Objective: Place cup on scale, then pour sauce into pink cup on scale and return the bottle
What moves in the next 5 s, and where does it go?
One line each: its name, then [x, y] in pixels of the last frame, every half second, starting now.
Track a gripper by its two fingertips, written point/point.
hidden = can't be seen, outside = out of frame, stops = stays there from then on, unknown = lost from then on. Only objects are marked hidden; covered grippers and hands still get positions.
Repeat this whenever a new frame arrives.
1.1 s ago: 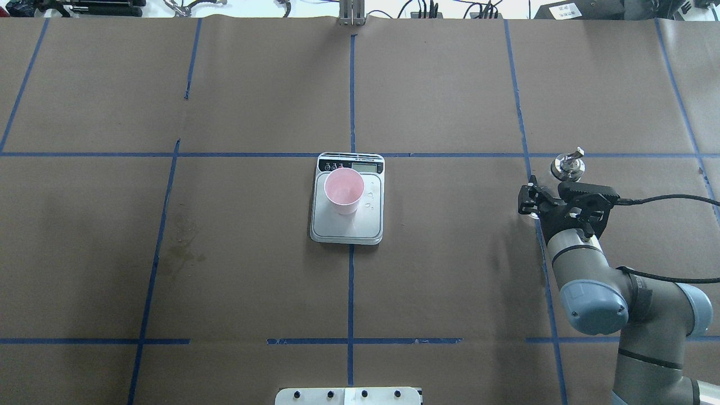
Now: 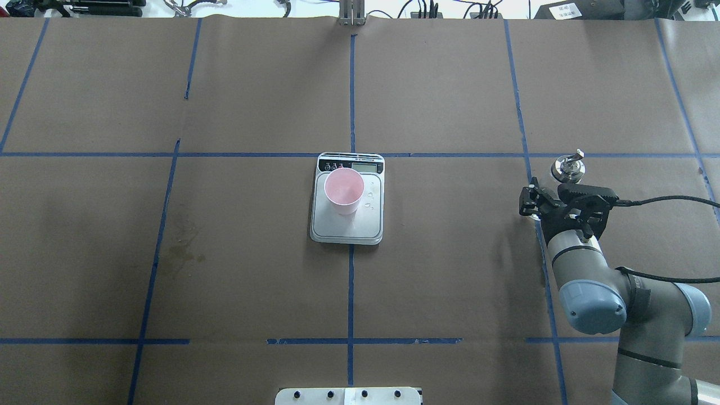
robot's right gripper: [534, 180]/[565, 184] [532, 181]/[568, 186] [528, 181]/[572, 186] [527, 184]/[571, 190] [537, 206]/[583, 210] [565, 212]/[625, 214] [590, 197]/[659, 191] [643, 159]/[715, 141] outside outside outside

